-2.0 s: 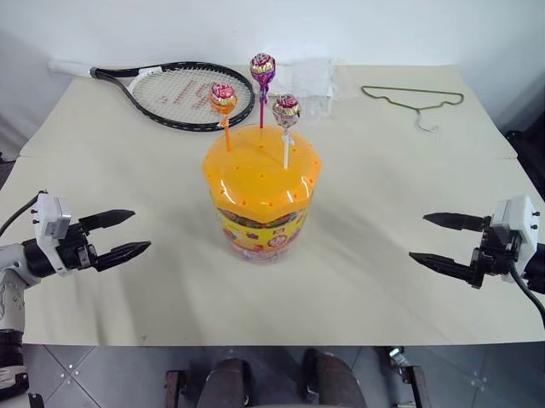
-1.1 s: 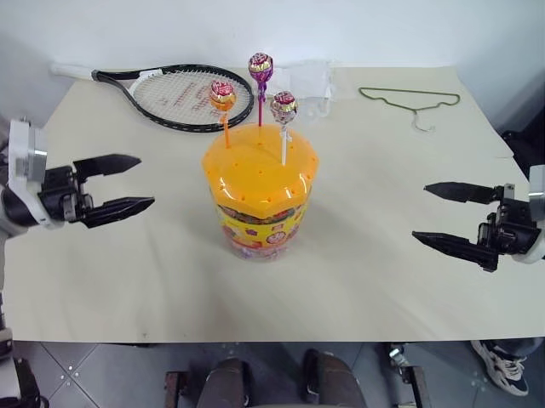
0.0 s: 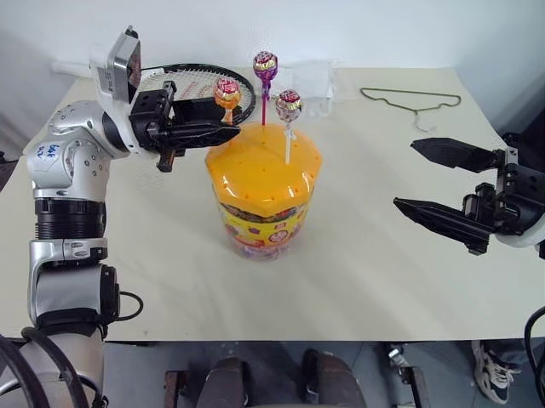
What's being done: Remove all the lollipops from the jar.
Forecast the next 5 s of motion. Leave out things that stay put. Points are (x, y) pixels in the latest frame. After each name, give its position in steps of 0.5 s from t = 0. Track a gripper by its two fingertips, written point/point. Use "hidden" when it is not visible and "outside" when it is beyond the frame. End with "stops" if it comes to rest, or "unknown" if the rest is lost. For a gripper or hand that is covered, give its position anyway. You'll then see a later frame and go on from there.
orange lollipop: (228, 108) (239, 58) (137, 117) (95, 241) (88, 241) (82, 240) (95, 236) hidden hidden (79, 241) (80, 239)
purple lollipop: (265, 82) (265, 82) (253, 83) (260, 82) (260, 82) (260, 82) (260, 82) (260, 82) (222, 81) (175, 80) (143, 155)
left gripper: (242, 108)/(241, 129) (251, 63)/(255, 72) (145, 120)/(146, 122) (102, 241)/(100, 252) (123, 181)/(134, 196) (152, 105)/(180, 125) (244, 78)/(245, 118) (269, 88)/(273, 118) (230, 87)/(234, 102) (181, 82)/(184, 88) (150, 149)/(153, 153)
right gripper: (410, 145)/(393, 201) (422, 130)/(404, 189) (416, 134)/(407, 196) (393, 133)/(388, 191) (399, 130)/(393, 188) (405, 129)/(398, 186) (416, 130)/(401, 190) (441, 105)/(420, 167) (439, 111)/(418, 171) (439, 112)/(419, 172) (433, 116)/(416, 174)

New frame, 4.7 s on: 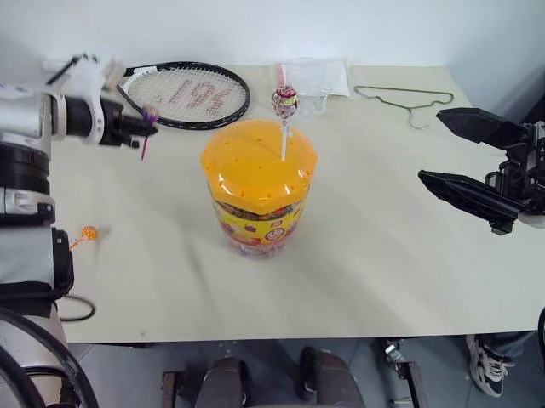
orange lollipop: (79, 240) (80, 239) (81, 238) (75, 243) (72, 245) (64, 250) stops
purple lollipop: (148, 128) (140, 173) (132, 217) (123, 239) (120, 240) (113, 242) stops
white-stick lollipop: (284, 117) (286, 117) (289, 117) (280, 116) (277, 116) (269, 117) (263, 82) (317, 121) (386, 181) (409, 207) (412, 209)
left gripper: (156, 127)/(158, 131) (146, 163)/(150, 168) (136, 199)/(142, 205) (137, 157)/(154, 178) (123, 131)/(124, 178) (123, 128)/(118, 182) (131, 122)/(125, 179) (128, 134)/(124, 186) (121, 150)/(121, 197) (118, 161)/(124, 201) (110, 175)/(124, 209)
right gripper: (436, 115)/(418, 173) (431, 117)/(415, 175) (425, 119)/(411, 176) (394, 121)/(384, 177) (305, 115)/(302, 173) (269, 108)/(263, 142) (257, 79)/(252, 92) (311, 119)/(308, 126) (382, 177)/(378, 181) (417, 191)/(403, 203) (407, 186)/(388, 213)

